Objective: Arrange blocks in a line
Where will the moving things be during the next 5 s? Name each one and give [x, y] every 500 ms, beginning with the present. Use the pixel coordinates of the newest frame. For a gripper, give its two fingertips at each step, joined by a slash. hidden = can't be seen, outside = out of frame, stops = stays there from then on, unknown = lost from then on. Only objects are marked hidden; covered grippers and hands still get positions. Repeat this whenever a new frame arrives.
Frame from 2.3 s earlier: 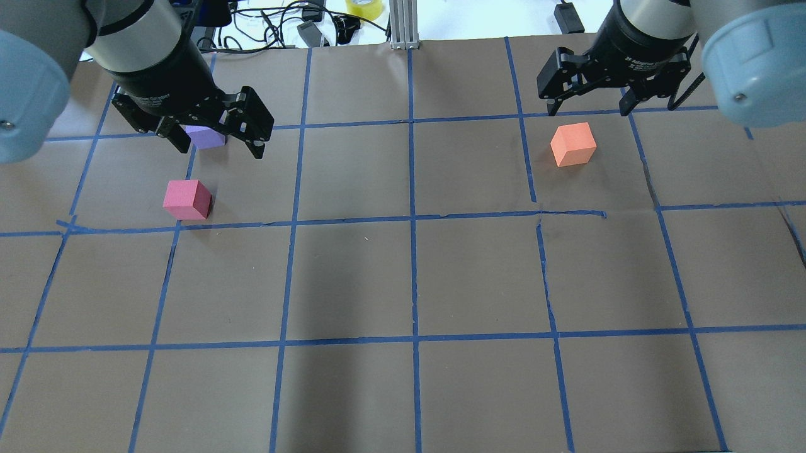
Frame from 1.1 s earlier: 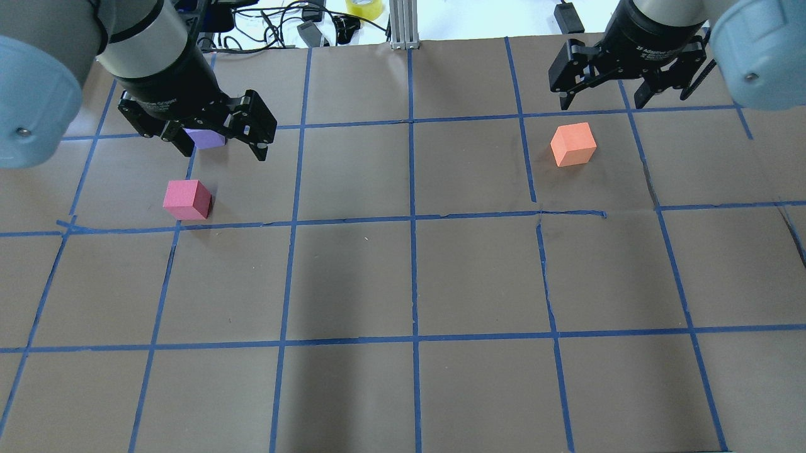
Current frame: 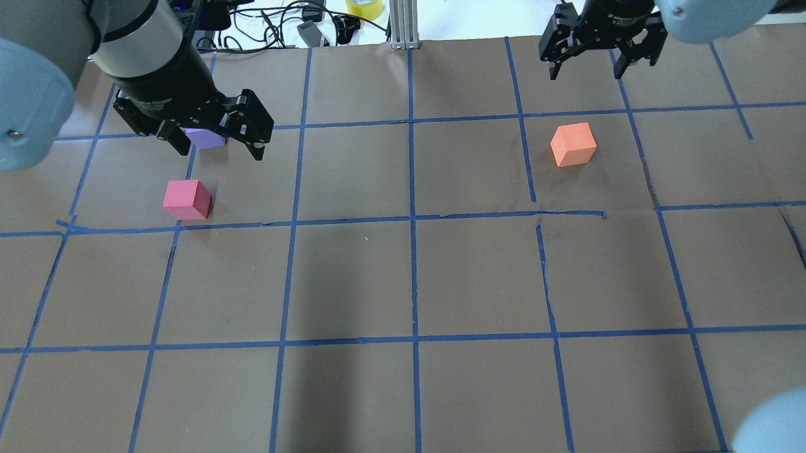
orange block: [573, 143] [573, 143] [573, 143] [573, 143] [577, 144] [562, 138] [495, 119] [432, 111] [400, 134] [395, 148] [397, 157]
robot's left gripper: [192, 151]/[259, 154] [193, 152]/[260, 154] [193, 152]/[260, 155] [193, 153]/[260, 156] [194, 154]/[260, 157] [194, 154]/[261, 157] [190, 153]/[256, 156] [178, 150]/[245, 151] [167, 149]/[234, 150] stops
robot's right gripper: [556, 75]/[615, 74] [571, 86]/[620, 82] [560, 121]/[601, 114] [557, 138]/[595, 130] [561, 144]/[590, 138] [553, 137]/[578, 132] [482, 113]/[509, 113] [418, 102]/[444, 107] [385, 128]/[410, 133] [385, 147]/[411, 147] [385, 153]/[411, 153]

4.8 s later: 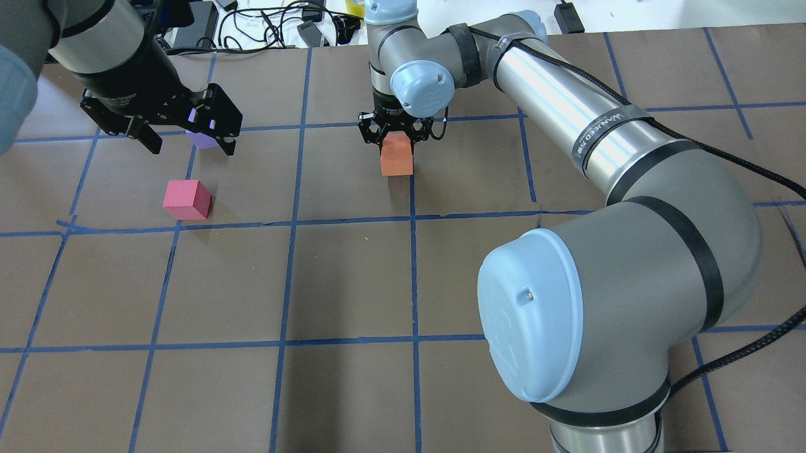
robot's left gripper: [164, 149]/[231, 149] [165, 150]/[232, 150] [164, 149]/[231, 149] [170, 148]/[236, 147] [175, 150]/[241, 149] [178, 148]/[243, 150] [217, 138]/[276, 135] [290, 134]/[341, 129] [349, 134]/[394, 127] [373, 148]/[415, 142] [378, 158]/[419, 153]
robot's right gripper: [385, 151]/[411, 150] [385, 158]/[411, 158] [380, 133]/[425, 132] [433, 88]/[490, 90] [510, 126]/[574, 126] [531, 124]/[598, 122] [534, 116]/[602, 113] [539, 112]/[607, 110] stops

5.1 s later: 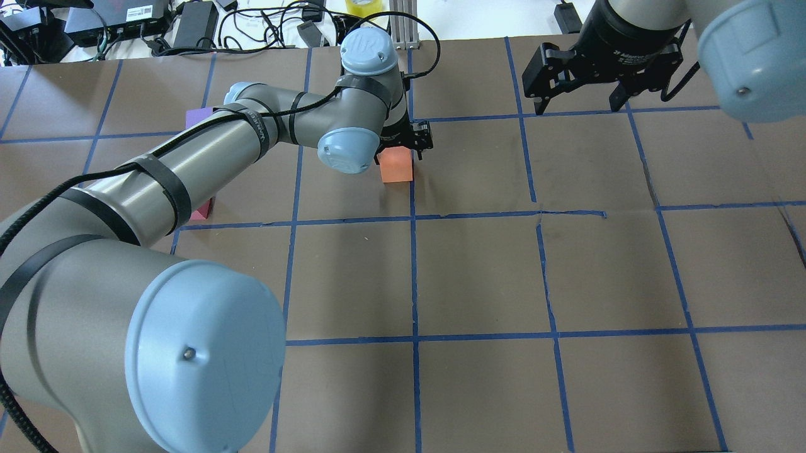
orange block: [397, 161] [387, 148] [341, 136] [269, 132] [203, 135] [195, 139] [193, 146] [194, 153] [196, 158] stops
robot's left gripper: [379, 159]/[419, 154] [386, 150]/[410, 147] [330, 132]/[354, 127] [254, 130]/[279, 126] [191, 134]/[216, 132] [184, 137]/[208, 136] [182, 145]/[205, 144] [182, 153]/[205, 151] stops

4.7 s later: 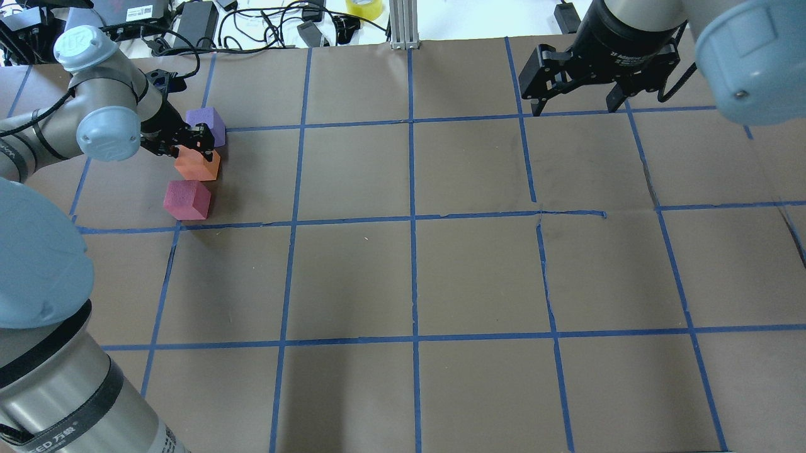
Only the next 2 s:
robot's left gripper: [188, 160]/[210, 158] [178, 155]/[211, 151] [173, 135]/[218, 132] [190, 120]/[246, 123] [193, 129]/[258, 131]

